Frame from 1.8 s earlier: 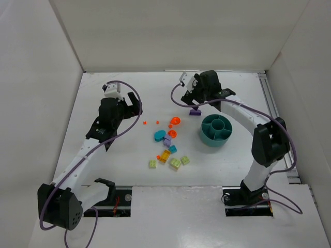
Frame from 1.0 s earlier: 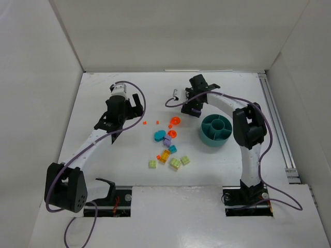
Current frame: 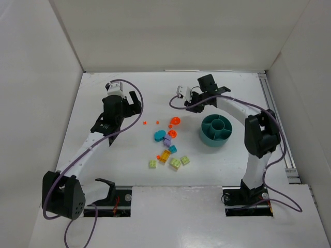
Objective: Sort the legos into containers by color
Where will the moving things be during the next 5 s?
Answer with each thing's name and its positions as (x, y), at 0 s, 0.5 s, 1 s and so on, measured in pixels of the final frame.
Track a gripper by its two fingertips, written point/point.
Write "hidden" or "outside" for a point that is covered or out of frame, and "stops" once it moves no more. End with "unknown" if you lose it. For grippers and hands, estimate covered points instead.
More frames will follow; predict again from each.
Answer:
robot's left gripper: (122, 106)/(140, 102) (124, 111)/(141, 107) (126, 111)/(143, 107) (128, 112)/(144, 108) (130, 114)/(147, 110) (134, 126)/(150, 122) (129, 131)/(145, 125) stops
robot's right gripper: (190, 110)/(191, 106) (201, 116)/(204, 113) (205, 125)/(209, 122) (206, 126)/(210, 123) (203, 128)/(211, 122) (177, 140)/(184, 129) (164, 144)/(169, 132) (165, 140)/(167, 135) (164, 140)/(166, 134) stops

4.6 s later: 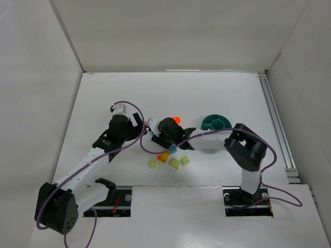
robot's left gripper: (130, 132)/(146, 127) (130, 132)/(146, 126) (131, 132)/(147, 127) (136, 132)/(151, 128) (142, 127)/(159, 125) (153, 121)/(169, 125) (160, 121)/(170, 127) (162, 124)/(166, 126) (168, 120)/(171, 122) (207, 121)/(209, 124) (210, 124)/(213, 127)
robot's right gripper: (161, 141)/(165, 133) (162, 139)/(164, 135) (168, 134)/(170, 129) (203, 128)/(208, 124) (205, 134)/(212, 129) (205, 132)/(215, 125) (209, 130)/(218, 124) (210, 133)/(219, 126) (221, 128)/(233, 123) (235, 130)/(254, 127) (235, 132)/(256, 129)

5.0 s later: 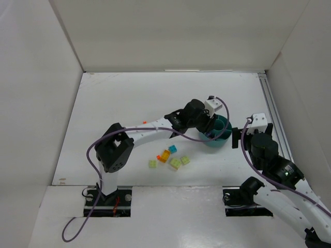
teal oval brick: hidden hidden (156, 132) (156, 132) (156, 132) (156, 132) (178, 121) (203, 109) (222, 127) (225, 131) (226, 130)
robot's left gripper: (210, 123)/(214, 127) (199, 113)/(212, 126) (155, 112)/(174, 115) (127, 131)/(143, 121) (119, 135)/(133, 122) (119, 138)/(133, 125) (122, 136)/(137, 124) (136, 134)/(153, 128) (141, 131)/(159, 126) stops
robot's right gripper: (235, 132)/(256, 129) (228, 132)/(248, 126) (196, 132)/(210, 119) (160, 132)/(168, 118) (148, 131)/(156, 119) (151, 132)/(155, 126) (154, 130)/(159, 124) (198, 111)/(207, 106) (217, 127)/(226, 124) (220, 131)/(229, 129) (221, 130)/(229, 128)

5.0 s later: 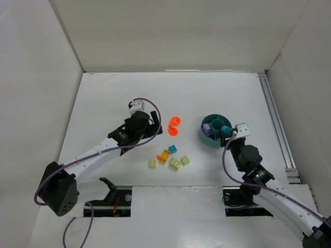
dark purple brick: (209, 135) (209, 135) (209, 135) (209, 135) (209, 135) (209, 135) (209, 135) (209, 135) (209, 135) (206, 132) (204, 130)
light purple brick: (207, 132) (207, 132) (207, 132) (207, 132) (207, 132) (207, 132) (207, 132) (207, 132) (207, 131) (205, 129) (202, 127)
teal oval brick: (227, 130) (227, 128) (228, 128) (227, 129) (227, 131) (225, 132) (223, 134) hidden (222, 134) (221, 131) (220, 129)
robot's right gripper: (221, 130)/(229, 128) (222, 127)/(231, 125) (222, 127)/(231, 125) (221, 126)/(230, 125) (218, 127)/(231, 124) (217, 128)/(227, 126) (217, 120)/(227, 116) (224, 135)/(230, 133) (222, 134)/(227, 132) (219, 132)/(224, 130) (218, 134)/(222, 133)

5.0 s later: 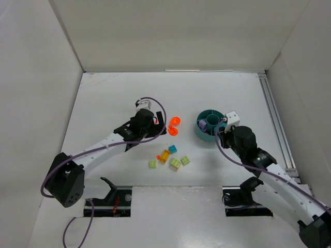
teal oval brick: (220, 129) (220, 128) (220, 128) (221, 128) (221, 126) (221, 126) (221, 124) (220, 120) (218, 121) stops
robot's left gripper: (148, 131)/(165, 128) (149, 130)/(166, 128) (149, 130)/(166, 128) (150, 130)/(168, 128) (152, 130)/(169, 129) (153, 131)/(170, 129) (154, 129)/(171, 128) stops
robot's right gripper: (219, 134)/(222, 132) (216, 132)/(230, 127) (223, 127)/(234, 130) (219, 126)/(229, 130) (223, 122)/(232, 126) (220, 119)/(228, 122) (221, 117)/(228, 120) (218, 116)/(225, 115) (214, 120)/(221, 116) (213, 123)/(222, 118) (213, 123)/(221, 118)

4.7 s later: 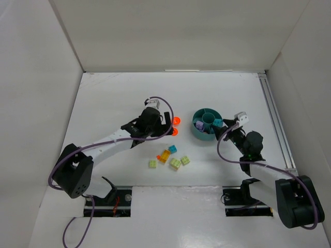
robot's left gripper: (156, 130)/(173, 129) (155, 130)/(172, 129) (155, 130)/(172, 129) (154, 128)/(171, 127) (138, 135)/(155, 129) (137, 135)/(154, 130) (136, 136)/(153, 131) (137, 136)/(153, 131) (139, 134)/(156, 130) (145, 137)/(162, 134) (149, 140)/(166, 139)
robot's right gripper: (212, 124)/(222, 119) (214, 121)/(223, 116) (215, 122)/(220, 119) (205, 122)/(219, 112) (177, 144)/(185, 129) (173, 151)/(180, 136) (171, 152)/(177, 139) (171, 146)/(174, 141) (189, 127)/(193, 122) (215, 125)/(220, 121) (213, 128)/(223, 121)

